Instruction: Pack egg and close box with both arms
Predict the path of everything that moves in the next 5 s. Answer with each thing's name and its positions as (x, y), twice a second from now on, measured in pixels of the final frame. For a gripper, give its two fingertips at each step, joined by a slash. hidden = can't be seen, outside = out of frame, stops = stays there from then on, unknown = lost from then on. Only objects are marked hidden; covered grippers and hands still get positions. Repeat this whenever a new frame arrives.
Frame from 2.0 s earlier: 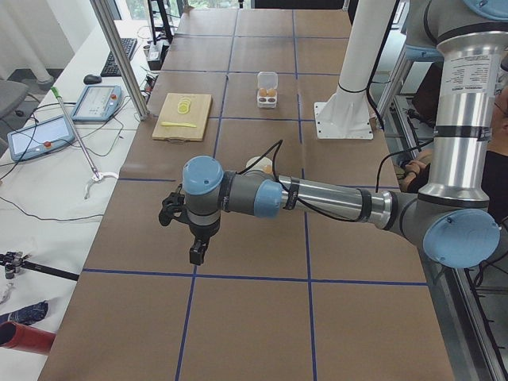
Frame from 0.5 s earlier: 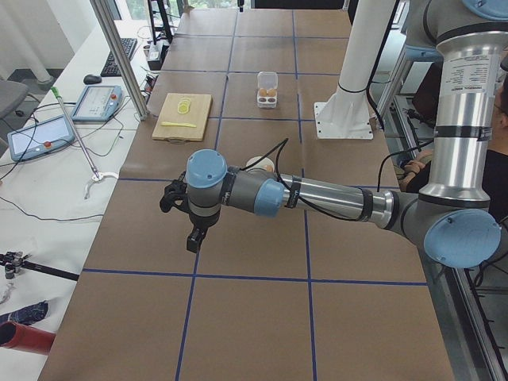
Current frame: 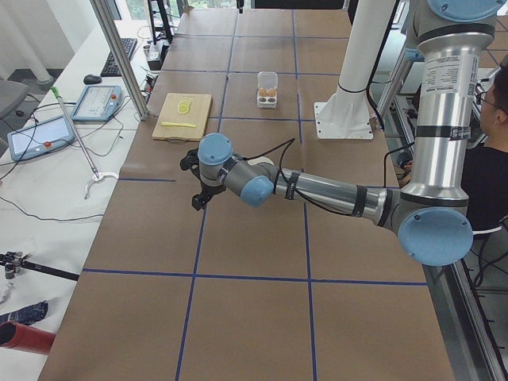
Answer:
robot's left gripper: (203, 207)/(222, 191) (220, 172)/(241, 163) (231, 158)/(251, 153) (250, 161)/(270, 158) (253, 166)/(272, 162) (250, 171)/(267, 169) (249, 169)/(266, 167) (250, 169)/(267, 167) (252, 169)/(269, 167) (254, 170)/(271, 168) (254, 173)/(271, 171)

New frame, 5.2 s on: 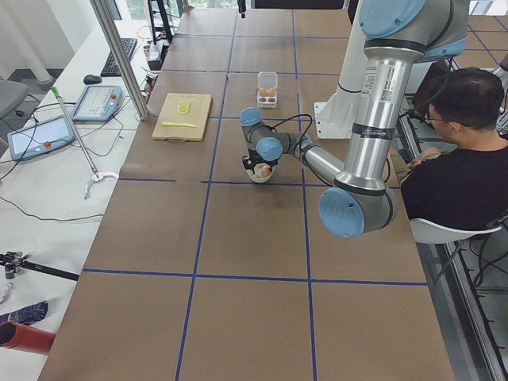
brown egg: (265, 171) (264, 167) (263, 163) (262, 159) (255, 133) (258, 115) (261, 104) (264, 95) stops
robot's left gripper: (255, 173)/(271, 171) (259, 174)/(270, 172) (259, 171)/(269, 169) (258, 161)/(268, 160) (251, 137)/(260, 134) (253, 118)/(260, 113) (262, 106)/(268, 100) (266, 97)/(272, 91) (267, 94)/(272, 88) (265, 95)/(274, 85) (264, 95)/(274, 83)

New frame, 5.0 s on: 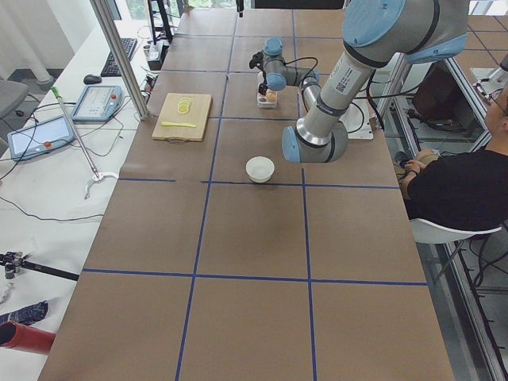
robot's left gripper: (264, 95)/(274, 83) (250, 99)/(260, 87) (226, 119)/(239, 107) (210, 131)/(226, 119) (204, 137)/(221, 126) (186, 173)/(206, 162) (175, 233)/(194, 215) (179, 262)/(194, 236) (194, 275)/(207, 247) (211, 277)/(223, 249) (216, 283)/(226, 255)
robot's right gripper: (242, 19)/(240, 14) (240, 27)/(239, 22) (245, 57)/(247, 51) (261, 86)/(263, 81) (254, 78)/(257, 73) (239, 48)/(241, 43) (233, 22)/(233, 16) (235, 4)/outside (237, 0)/outside (239, 5)/outside (240, 11)/(238, 5)

